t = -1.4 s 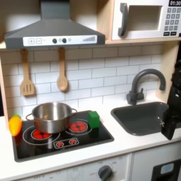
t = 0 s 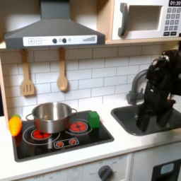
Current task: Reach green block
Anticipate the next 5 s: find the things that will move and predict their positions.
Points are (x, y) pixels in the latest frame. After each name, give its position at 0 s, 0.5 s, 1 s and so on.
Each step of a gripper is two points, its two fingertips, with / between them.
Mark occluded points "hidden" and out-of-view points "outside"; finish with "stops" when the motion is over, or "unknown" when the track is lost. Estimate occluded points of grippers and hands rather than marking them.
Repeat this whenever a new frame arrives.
gripper: (139, 135)/(156, 130) (126, 130)/(143, 125) (116, 126)/(132, 121) (108, 122)/(124, 118) (99, 118)/(114, 114) (92, 116)/(108, 112) (91, 113)/(106, 110) (90, 112)/(105, 109) (91, 111)/(105, 109) (89, 111)/(103, 109) (88, 114)/(102, 112)

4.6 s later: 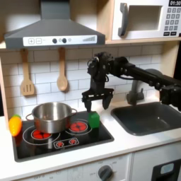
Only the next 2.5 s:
gripper: (89, 112)/(103, 110) (87, 115)/(102, 112) (87, 119)/(101, 116) (86, 123)/(100, 120) (84, 125)/(98, 123) (84, 126)/(98, 123)

